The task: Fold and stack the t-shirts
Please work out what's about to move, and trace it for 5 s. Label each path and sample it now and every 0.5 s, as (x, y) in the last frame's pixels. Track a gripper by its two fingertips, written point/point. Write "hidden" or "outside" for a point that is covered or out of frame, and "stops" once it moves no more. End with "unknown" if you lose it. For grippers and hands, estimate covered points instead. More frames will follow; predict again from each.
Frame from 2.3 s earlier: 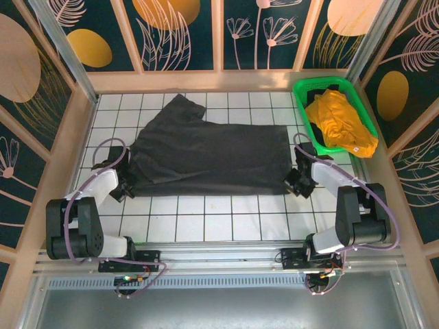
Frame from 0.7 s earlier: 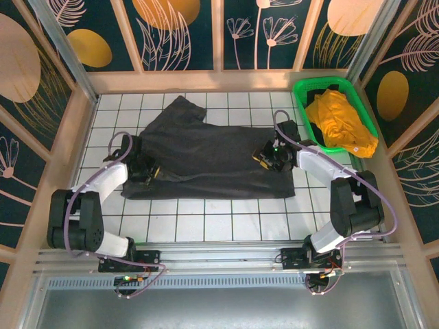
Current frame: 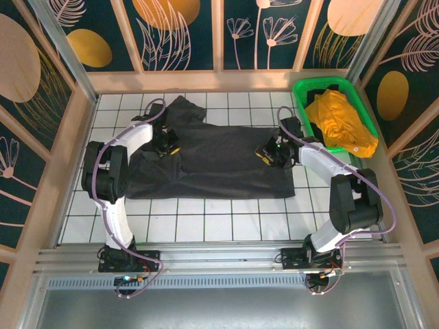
dark grey t-shirt: (205, 156) (205, 156) (205, 156) (205, 156) (205, 156) (205, 156) (205, 156) (204, 160) (202, 166) (200, 172) (199, 174)
robot's left gripper: (175, 151)/(176, 150) (183, 153)/(183, 153) (163, 140)/(175, 134) (166, 155)/(174, 149) (179, 161)/(186, 157) (182, 160)/(183, 160) (180, 160)/(190, 158) (148, 159)/(153, 155) (137, 175)/(141, 171) (127, 190)/(131, 186) (121, 142)/(129, 134)
robot's right gripper: (258, 153)/(263, 158) (258, 155)/(263, 160) (261, 163)/(266, 168) (261, 163)/(267, 169) (261, 163)/(267, 169) (261, 163)/(267, 168) (262, 163)/(267, 168) (274, 170)/(278, 174) (282, 176)/(283, 178) (277, 196)/(279, 197) (275, 160)/(283, 166)

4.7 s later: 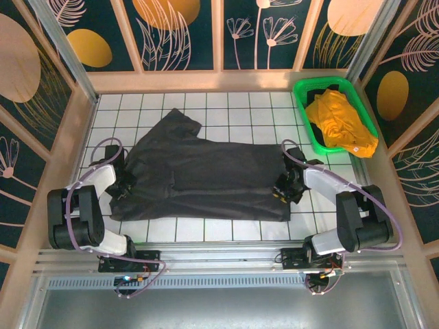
dark grey t-shirt: (199, 174) (199, 174) (199, 174) (199, 174) (199, 174) (199, 174) (199, 173) (198, 173) (197, 177) (199, 190) (199, 191)
robot's left gripper: (123, 194)/(129, 187) (140, 112)/(148, 106) (155, 107)/(163, 102) (166, 110)/(176, 106) (170, 112)/(170, 112) (171, 109)/(172, 109) (171, 106)/(172, 106) (168, 101)/(169, 101) (148, 121)/(149, 120) (137, 191)/(138, 190) (131, 196)/(131, 196)
robot's right gripper: (277, 195)/(282, 198) (273, 142)/(281, 148) (270, 135)/(278, 141) (272, 141)/(279, 147) (275, 144)/(283, 150) (282, 142)/(287, 147) (281, 144)/(285, 146) (283, 143)/(283, 143) (285, 145)/(285, 145) (285, 178)/(285, 178) (289, 178)/(289, 178)

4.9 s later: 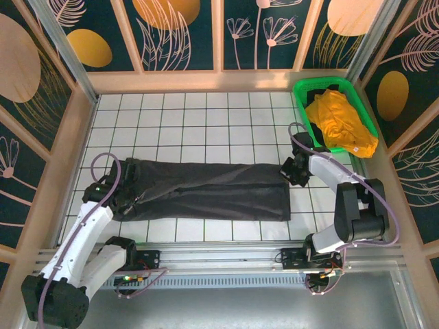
dark grey t-shirt: (199, 191) (199, 192) (199, 193) (200, 192) (197, 175) (194, 163) (191, 160) stops
robot's left gripper: (134, 196)/(134, 196) (129, 201)/(130, 201) (128, 176)/(136, 166) (126, 170)/(131, 164) (121, 165)/(121, 165) (109, 146)/(116, 138) (137, 150)/(143, 144) (148, 155)/(154, 149) (147, 164)/(156, 158) (156, 164)/(156, 164) (168, 167)/(168, 167)
robot's right gripper: (287, 178)/(288, 179) (291, 182)/(291, 183) (289, 173)/(291, 176) (279, 175)/(282, 177) (278, 161)/(279, 162) (274, 132)/(279, 136) (270, 145)/(274, 149) (278, 150)/(278, 150) (269, 147)/(272, 149) (268, 143)/(271, 146) (268, 143)/(271, 145)

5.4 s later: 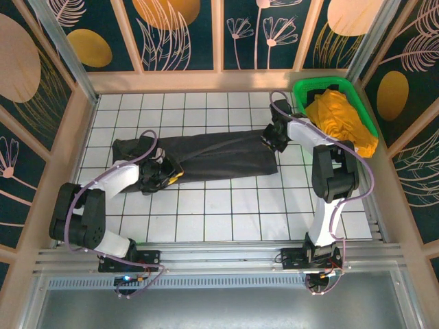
robot's left gripper: (176, 178)/(181, 173) (170, 160)/(178, 152) (169, 173)/(177, 167) (177, 176)/(177, 175) (180, 173)/(183, 172) (138, 166)/(148, 158) (129, 173)/(136, 166) (133, 167)/(133, 167) (125, 146)/(126, 145) (116, 154)/(124, 150) (138, 151)/(140, 149)
robot's right gripper: (266, 144)/(269, 146) (259, 144)/(263, 147) (236, 134)/(241, 137) stops

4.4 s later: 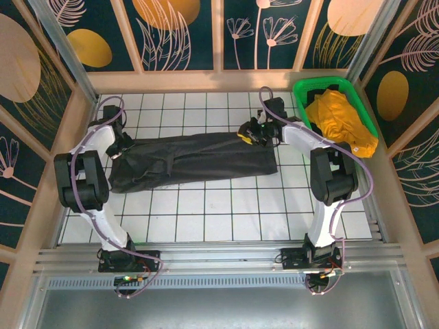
dark grey t-shirt: (191, 160) (191, 160) (191, 160) (191, 160) (191, 160) (191, 160) (191, 160) (192, 158) (198, 156) (208, 151) (223, 159)
robot's left gripper: (121, 152)/(122, 152) (127, 149)/(132, 146) (150, 176)/(150, 176) (146, 172)/(147, 171) (158, 166)/(158, 166) (149, 164)/(152, 161) (122, 154)/(124, 152) (117, 149)/(122, 143) (150, 157)/(153, 153) (176, 125)/(179, 122) (225, 113)/(230, 108)
robot's right gripper: (239, 134)/(243, 138) (240, 135)/(243, 138) (237, 135)/(241, 138) (237, 135)/(241, 138) (237, 135)/(240, 138) (239, 133)/(242, 136) (239, 129)/(243, 132) (245, 127)/(249, 130) (259, 133)/(259, 133) (268, 171)/(268, 171) (238, 205)/(241, 205)

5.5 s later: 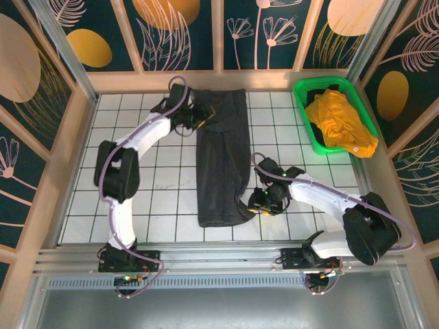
dark grey t-shirt: (223, 159) (223, 159) (224, 160) (224, 160) (223, 149) (223, 138) (222, 132) stops
robot's left gripper: (204, 121)/(212, 114) (183, 187)/(192, 183) (188, 211)/(199, 210) (195, 225)/(205, 223) (204, 213)/(204, 213) (206, 149)/(206, 149) (197, 133)/(206, 128) (188, 168)/(197, 160) (201, 174)/(206, 166) (203, 166)/(203, 166) (195, 159)/(195, 159)
robot's right gripper: (252, 209)/(262, 212) (248, 211)/(255, 211) (251, 221)/(251, 222) (249, 222)/(249, 222) (251, 204)/(251, 204) (248, 147)/(248, 147) (240, 126)/(249, 133) (249, 144)/(260, 152) (246, 164)/(254, 169) (249, 165)/(249, 165) (246, 167)/(247, 167)

